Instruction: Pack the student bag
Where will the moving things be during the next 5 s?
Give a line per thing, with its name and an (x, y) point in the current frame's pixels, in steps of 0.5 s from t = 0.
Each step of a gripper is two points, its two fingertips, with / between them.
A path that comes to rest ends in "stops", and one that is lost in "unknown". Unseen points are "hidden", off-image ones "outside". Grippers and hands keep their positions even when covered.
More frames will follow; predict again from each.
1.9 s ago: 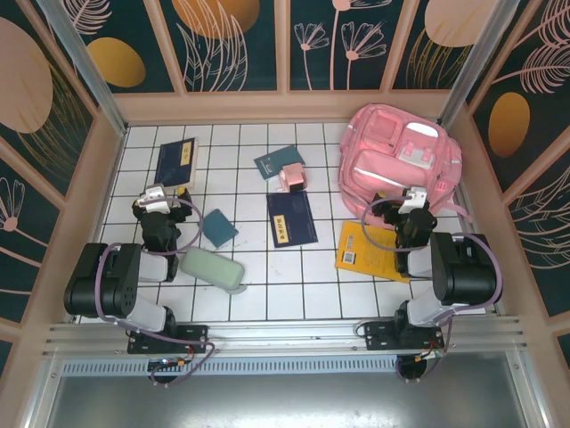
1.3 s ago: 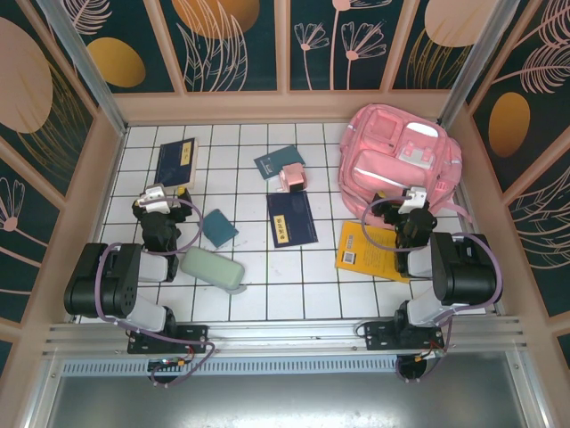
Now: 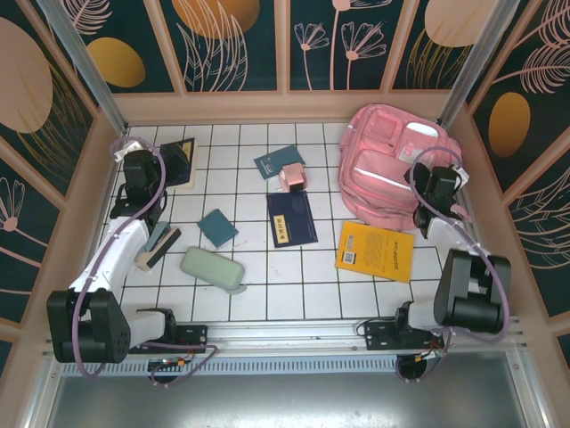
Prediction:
pink backpack: (398, 166) (393, 160) (369, 157) (341, 153) (333, 152) (332, 152) (331, 152) (318, 159) (307, 164) (304, 164) (301, 163)
navy notebook with yellow label: (291, 218) (291, 218) (287, 220) (283, 222) (281, 222) (281, 222) (281, 222) (277, 226) (273, 230) stops
thin teal booklet: (279, 162) (279, 162) (272, 160) (258, 151) (253, 148) (252, 148) (252, 148) (241, 144) (234, 140) (231, 139) (229, 136)
pink pencil sharpener: (293, 177) (293, 177) (282, 178) (258, 179) (251, 179) hidden (249, 178) (239, 180) (229, 183) stops
robot's left gripper: (148, 170)/(174, 151) (155, 176)/(179, 156) (155, 177)/(179, 157) (161, 180)/(183, 162) (186, 177)/(208, 163) (250, 161)/(271, 154) (300, 173)/(314, 172) (271, 186)/(279, 185) (250, 185)/(266, 183) (267, 191)/(281, 189) (266, 192)/(280, 190)
robot's right gripper: (419, 170)/(440, 192) (392, 177)/(412, 197) (348, 180)/(370, 196) (288, 179)/(312, 189) (285, 178)/(311, 186) (360, 166)/(384, 181) (382, 175)/(405, 193) (381, 176)/(403, 194) (372, 180)/(393, 196) (333, 197)/(351, 207) (315, 210)/(332, 218)

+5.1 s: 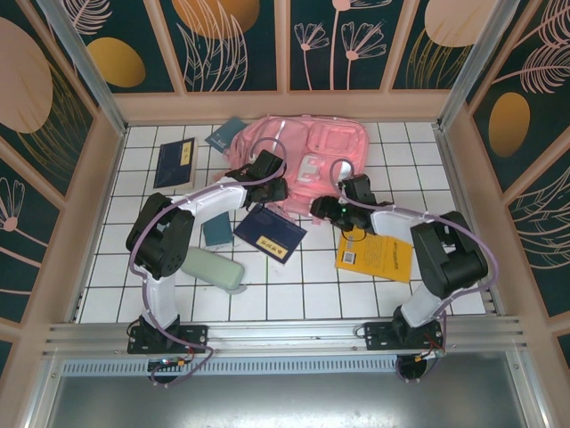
pink backpack: (300, 163) (301, 156) (301, 156) (301, 153) (301, 151) stops
robot's left gripper: (266, 192)/(281, 190) (269, 192)/(283, 191) (275, 194)/(288, 193) (269, 195)/(281, 195) (279, 194)/(286, 195) (289, 199)/(295, 200) (289, 196)/(294, 196) (293, 200)/(298, 200) (296, 195)/(299, 196) stops
robot's right gripper: (314, 210)/(330, 218) (345, 190)/(359, 201) (330, 187)/(342, 198) (312, 193)/(318, 207) (318, 193)/(318, 194) (320, 187)/(321, 187) stops

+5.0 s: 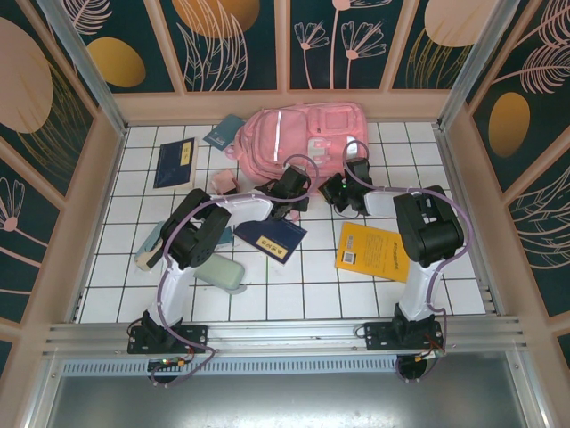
pink backpack: (302, 147) (302, 147) (307, 147) (325, 152) (343, 157) (343, 159) (344, 160) (348, 162) (342, 160) (325, 157) (324, 160)
robot's left gripper: (297, 196)/(301, 196) (298, 197)/(298, 197) (287, 192)/(288, 192) (287, 188)/(287, 188) (295, 195)/(295, 195) (307, 200)/(307, 200) (308, 204)/(309, 204) (292, 199)/(292, 199) (278, 185)/(278, 185) (285, 195)/(285, 195) (321, 208)/(321, 208)
robot's right gripper: (321, 190)/(321, 190) (321, 190)/(322, 191) (331, 189)/(331, 190) (352, 190)/(352, 190) (379, 179)/(383, 186) (354, 178)/(367, 196) (319, 192)/(325, 204) (334, 202)/(335, 202) (340, 195)/(341, 196) (347, 184)/(347, 185) (382, 179)/(393, 196)

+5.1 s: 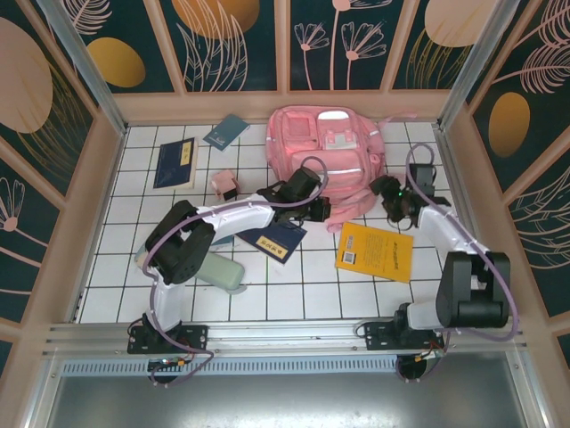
pink backpack: (325, 161) (325, 160) (328, 161) (325, 157) (333, 162) (335, 161) (335, 160) (338, 160) (342, 158) stops
robot's left gripper: (327, 211)/(327, 211) (329, 217)/(329, 217) (305, 207)/(305, 207) (291, 194)/(291, 194) (336, 204)/(336, 204) (334, 214)/(334, 214) (327, 218)/(328, 218) (318, 196)/(318, 196) (285, 185)/(285, 185) (291, 171)/(291, 171) (250, 168)/(264, 166)
robot's right gripper: (373, 187)/(384, 205) (346, 210)/(347, 212) (360, 205)/(360, 205) (389, 190)/(389, 191) (386, 181)/(393, 194) (347, 202)/(355, 220) (346, 210)/(347, 211) (352, 200)/(352, 201) (360, 207)/(361, 208) (365, 198)/(366, 199) (354, 191)/(363, 204)

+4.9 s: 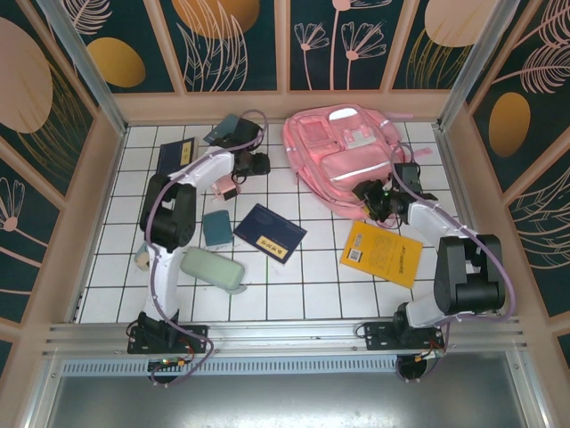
pink backpack: (344, 160) (344, 160) (344, 160) (336, 164) (336, 165) (339, 165) (334, 161) (324, 160) stops
yellow book: (381, 253) (381, 253) (381, 253) (379, 256) (379, 257) (379, 257) (379, 257) (379, 257) (379, 257) (371, 252) (353, 248)
robot's left gripper: (250, 170)/(264, 169) (270, 166)/(284, 161) (278, 165)/(291, 160) (273, 149)/(284, 144) (271, 149)/(285, 144) (282, 203)/(291, 198) (266, 174)/(273, 170) (251, 158)/(267, 153) (283, 191)/(299, 186) (281, 214)/(297, 210) (297, 204)/(310, 202)
robot's right gripper: (355, 193)/(362, 205) (382, 171)/(395, 183) (375, 184)/(385, 192) (311, 197)/(322, 202) (314, 175)/(328, 179) (341, 182)/(355, 187) (317, 182)/(330, 187) (305, 173)/(320, 177) (370, 205)/(393, 222) (383, 231)/(403, 250) (354, 222)/(376, 237)

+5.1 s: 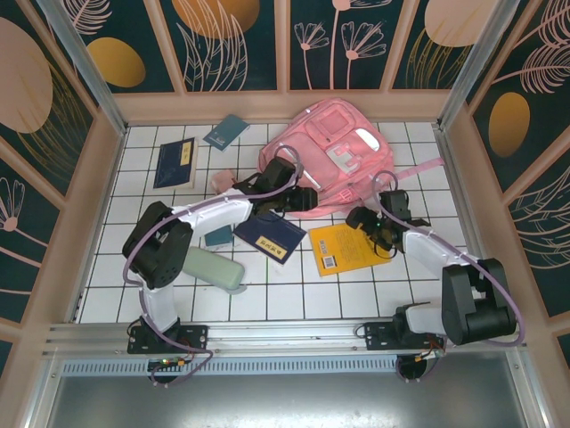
yellow book: (349, 247) (349, 247) (349, 248) (349, 250) (344, 251) (344, 251) (346, 252) (337, 247) (339, 244) stops
robot's left gripper: (301, 201)/(314, 200) (312, 209)/(321, 210) (315, 228)/(324, 229) (314, 244)/(322, 245) (314, 249)/(323, 252) (314, 238)/(323, 240) (322, 244)/(327, 245) (315, 237)/(320, 237) (313, 236)/(318, 237) (322, 246)/(327, 247) (308, 223)/(322, 225)
robot's right gripper: (352, 220)/(374, 235) (358, 218)/(380, 238) (356, 248)/(375, 270) (354, 246)/(375, 266) (352, 233)/(373, 250) (356, 245)/(375, 263) (355, 246)/(370, 262) (347, 246)/(357, 258) (346, 242)/(355, 253) (343, 234)/(348, 239) (354, 234)/(357, 236)

